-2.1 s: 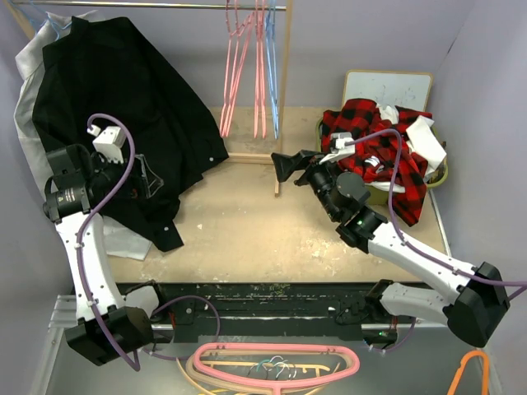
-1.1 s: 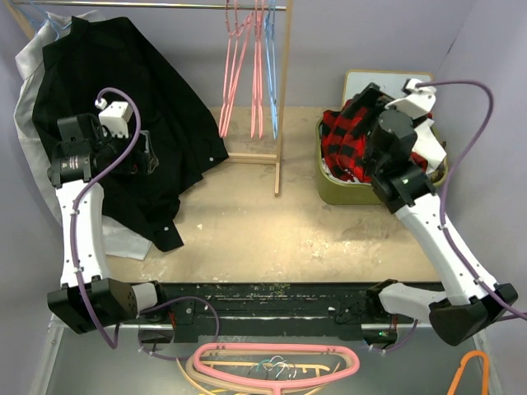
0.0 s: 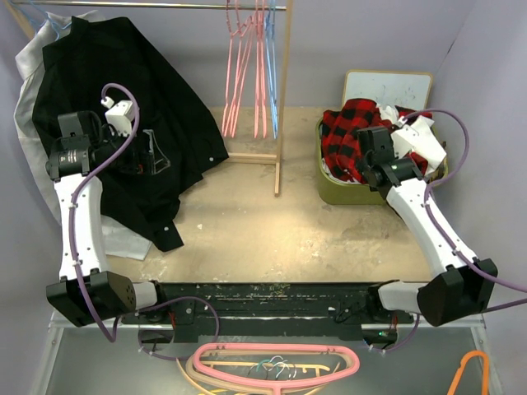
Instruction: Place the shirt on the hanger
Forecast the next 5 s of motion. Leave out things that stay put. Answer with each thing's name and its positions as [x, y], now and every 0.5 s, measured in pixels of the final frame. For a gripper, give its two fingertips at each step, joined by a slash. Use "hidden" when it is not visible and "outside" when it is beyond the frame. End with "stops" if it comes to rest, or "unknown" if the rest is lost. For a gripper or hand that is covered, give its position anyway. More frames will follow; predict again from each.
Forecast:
red and black plaid shirt: [372, 151] [366, 152] [343, 162] [244, 239] [249, 201] [250, 208] [249, 215] [250, 224] [253, 230] [251, 230] [247, 229]
robot's left gripper: [143, 158]/[169, 162] [147, 160]/[171, 165] [168, 156]/[182, 174] [171, 161]/[183, 182] [159, 159]/[177, 178] [173, 186]/[190, 201] [178, 188]/[195, 203] [189, 194]/[205, 210] [242, 199]/[249, 224] [247, 212]/[250, 217] [202, 194]/[203, 194]
robot's right gripper: [368, 166]/[372, 170] [366, 135]/[366, 135] [320, 111]/[320, 111] [228, 183]/[228, 183] [242, 151]/[242, 151] [275, 225]/[275, 225] [270, 256]/[270, 255] [246, 265]/[259, 250] [288, 208]/[315, 214] [294, 235]/[295, 235] [312, 232]/[313, 233]

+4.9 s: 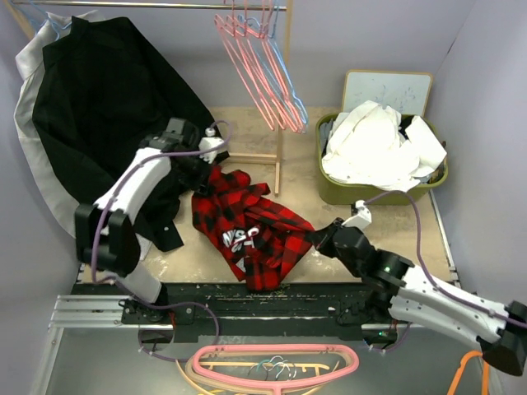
red and black plaid shirt: [248, 230] [241, 225] [216, 191] [212, 198] [208, 205] [206, 207] [205, 209] [205, 209] [208, 212] [239, 225] [248, 231]
blue wire hanger: [283, 72] [283, 72] [283, 72] [278, 72] [276, 72] [273, 72] stops
robot's left gripper: [206, 192]/[206, 193] [200, 188]/[201, 188] [182, 149]/[183, 150] [182, 149]/[183, 150] [183, 151]/[184, 151] [177, 155]/[178, 156] [177, 160]/[178, 160] [179, 161]/[181, 162] [180, 167]/[181, 168] [162, 200]/[181, 220] [218, 185]/[226, 209]
robot's right gripper: [312, 234]/[312, 234] [302, 209]/[302, 209] [297, 140]/[297, 140] [292, 146]/[322, 148] [268, 192]/[290, 177] [234, 231]/[251, 221] [227, 221]/[245, 217] [231, 221]/[243, 218] [242, 223]/[242, 223] [278, 215]/[278, 215] [272, 229]/[272, 228]

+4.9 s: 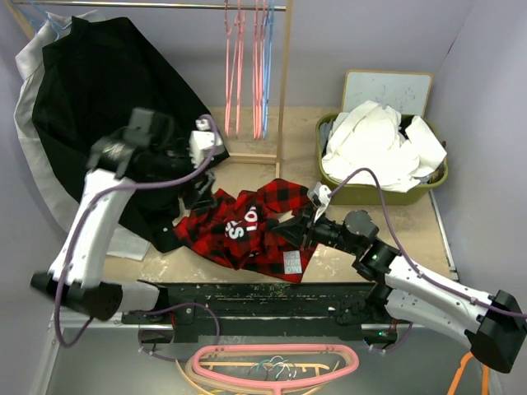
red and black plaid shirt: [248, 231] [247, 232] [242, 222] [230, 214] [229, 232] stops
robot's left gripper: [208, 177]/[218, 203] [239, 212]/[243, 224] [216, 190]/[216, 190] [172, 191]/[172, 191] [167, 214]/[183, 228] [189, 189]/[206, 209] [184, 200]/[196, 212] stops
robot's right gripper: [272, 228]/[272, 228] [272, 233]/[272, 232] [265, 215]/[265, 215] [256, 208]/[256, 207] [274, 258]/[283, 244] [277, 169]/[305, 158] [284, 65]/[302, 65] [284, 67]/[299, 67] [272, 67]/[297, 66] [263, 70]/[287, 68] [266, 64]/[291, 63]

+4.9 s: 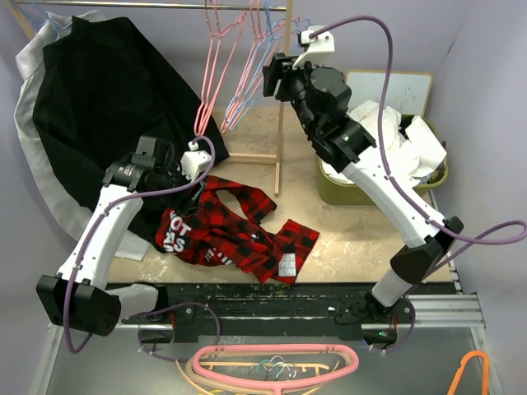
blue wire hanger: [265, 66] [266, 66] [268, 68] [272, 67] [276, 69] [282, 70] [298, 79] [324, 138] [340, 185] [333, 192] [326, 197]
robot's left gripper: [188, 200]/[199, 211] [188, 200]/[199, 211] [188, 200]/[199, 211] [188, 200]/[199, 211] [188, 201]/[199, 212] [188, 201]/[199, 212] [186, 201]/[200, 215] [190, 201]/[202, 217] [204, 184]/[213, 195] [214, 185]/[226, 202] [224, 195]/[230, 208]
robot's right gripper: [265, 66]/[290, 64] [263, 61]/[288, 59] [256, 66]/[280, 64] [257, 73]/[280, 71] [260, 84]/[281, 82] [274, 83]/[274, 83] [287, 73]/[287, 73] [317, 145]/[317, 145] [326, 200]/[326, 200] [322, 209]/[323, 209] [319, 209]/[319, 209]

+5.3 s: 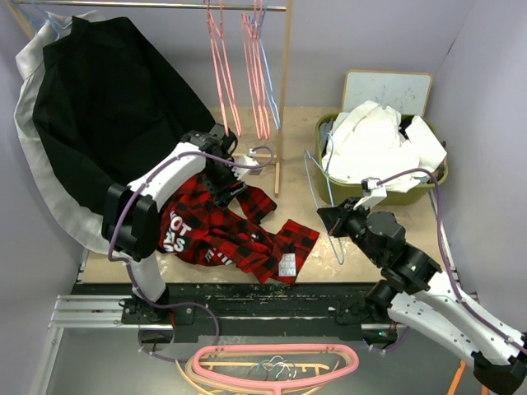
red and black plaid shirt: [231, 231] [230, 231] [229, 228] [229, 228] [228, 227] [226, 224] [221, 220] [216, 217] [211, 213] [213, 218] [215, 222]
blue wire hanger: [325, 197] [312, 209] [291, 222] [290, 223] [263, 227] [246, 214] [239, 212] [233, 212] [226, 211] stops
robot's left gripper: [219, 196]/[225, 209] [216, 208]/[216, 208] [202, 180]/[202, 180] [199, 179]/[199, 179] [198, 181]/[198, 181] [189, 177]/[189, 177] [177, 174]/[177, 174] [160, 136]/[160, 136] [174, 154]/[174, 154] [188, 177]/[189, 178] [193, 201]/[194, 203]
robot's right gripper: [318, 209]/[318, 209] [311, 219]/[311, 219] [295, 242]/[296, 242] [295, 250]/[295, 250] [276, 244]/[276, 244] [258, 229]/[258, 229] [251, 213]/[251, 213] [245, 217]/[245, 217] [232, 228]/[232, 227] [230, 225]/[231, 225] [234, 223]/[235, 223]

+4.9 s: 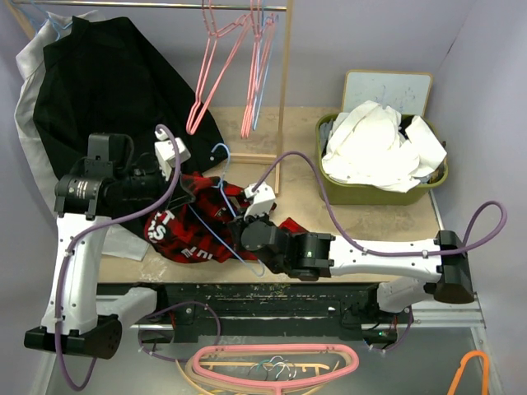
blue wire hanger: [224, 215] [230, 214] [237, 213] [238, 212] [234, 209] [229, 206] [226, 201] [236, 215] [237, 218] stops
robot's left gripper: [194, 195]/[195, 197] [193, 213]/[196, 219] [199, 174]/[212, 200] [202, 171]/[218, 196] [215, 188]/[215, 188] [204, 207]/[204, 207] [188, 197]/[201, 221] [188, 166]/[201, 195] [191, 179]/[190, 199] [213, 182]/[206, 203] [226, 185]/[219, 202]
robot's right gripper: [229, 222]/[229, 222] [242, 219]/[242, 219] [237, 224]/[237, 223] [239, 221]/[239, 221] [241, 219]/[241, 219] [235, 214]/[236, 214] [222, 206]/[222, 206] [239, 238]/[239, 238] [242, 237]/[242, 237] stops

